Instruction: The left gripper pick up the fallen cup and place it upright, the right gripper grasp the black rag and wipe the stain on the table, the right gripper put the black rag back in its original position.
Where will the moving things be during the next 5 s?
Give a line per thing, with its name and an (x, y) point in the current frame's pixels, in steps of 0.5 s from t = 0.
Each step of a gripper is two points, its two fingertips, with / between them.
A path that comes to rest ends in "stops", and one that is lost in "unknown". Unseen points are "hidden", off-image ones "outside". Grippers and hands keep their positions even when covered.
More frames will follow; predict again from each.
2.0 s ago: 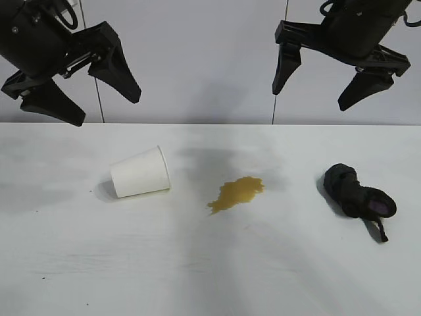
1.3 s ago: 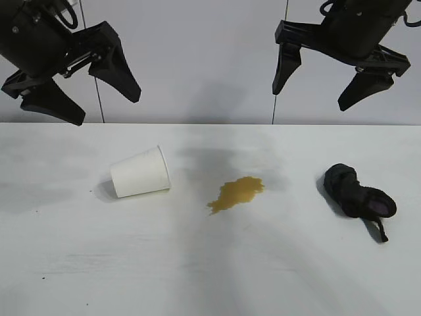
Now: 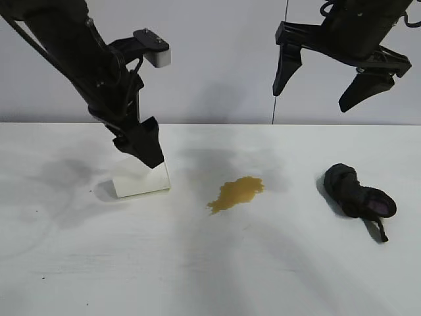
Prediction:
white paper cup: (141, 173) (141, 173) (141, 173) (150, 166) (165, 152) (155, 117) (141, 127) (144, 138) (137, 162) (129, 183) (119, 187)
robot's left gripper: (145, 145)/(160, 168) (150, 169)/(164, 191) (153, 177)/(166, 198) (163, 187)/(173, 205) (181, 170)/(189, 187) (179, 123)/(180, 133) (161, 128)/(163, 141) (166, 130)/(169, 144) (156, 176)/(157, 194) (154, 179)/(158, 197) (153, 143)/(158, 157)

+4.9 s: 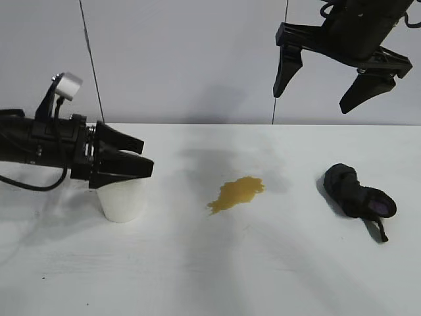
black rag: (359, 197) (359, 197) (359, 197) (359, 197) (359, 197) (359, 197) (359, 197) (356, 202) (327, 205) (290, 206) (253, 207)
robot's left gripper: (154, 154)/(159, 169) (129, 116)/(144, 115) (101, 110)/(135, 101) (99, 121)/(136, 109) (102, 120)/(139, 107) (102, 119)/(140, 103) (101, 119)/(139, 104) stops
robot's right gripper: (290, 101)/(332, 111) (290, 101)/(332, 111) (290, 101)/(332, 111) (294, 103)/(336, 111) (303, 121)/(346, 126) (309, 175)/(350, 175) (330, 186)/(363, 187) (337, 199)/(344, 200) (305, 168)/(312, 170) (226, 164)/(233, 165) (230, 198)/(237, 198)

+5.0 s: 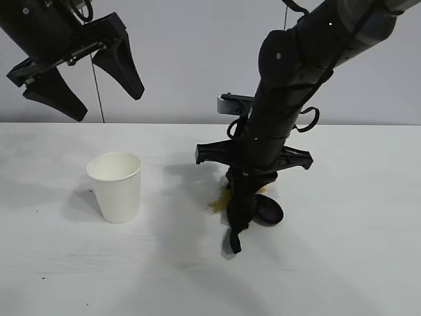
black rag: (250, 207) (265, 205) (240, 216) (264, 201) (264, 199) (228, 210) (225, 212) (226, 213) (229, 211) (289, 187) (304, 186)
robot's right gripper: (234, 197)/(240, 197) (284, 188)/(290, 188) (214, 211)/(221, 210) (252, 192)/(259, 193) (268, 187)/(274, 187) (208, 204)/(215, 204) (258, 181)/(264, 182) (267, 188)/(274, 188) (212, 203)/(219, 203) (284, 181)/(291, 182) (303, 183)/(309, 183)

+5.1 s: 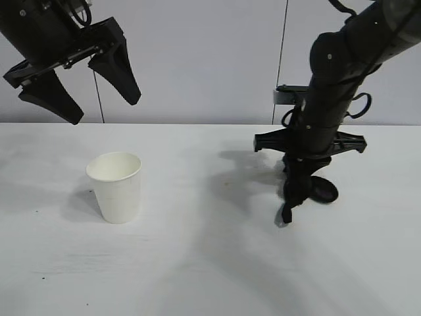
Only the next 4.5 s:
black rag: (305, 187) (242, 198) (275, 177) (301, 176) (263, 194) (256, 206) (298, 201) (302, 211) stops
robot's right gripper: (293, 186)/(300, 186) (222, 198)/(229, 198) (274, 175)/(280, 175) (305, 177)/(311, 177) (236, 196)/(242, 196) (248, 195)/(255, 195) (296, 195)/(303, 196) (279, 186)/(320, 190) (283, 128)/(327, 140) (284, 128)/(327, 140)

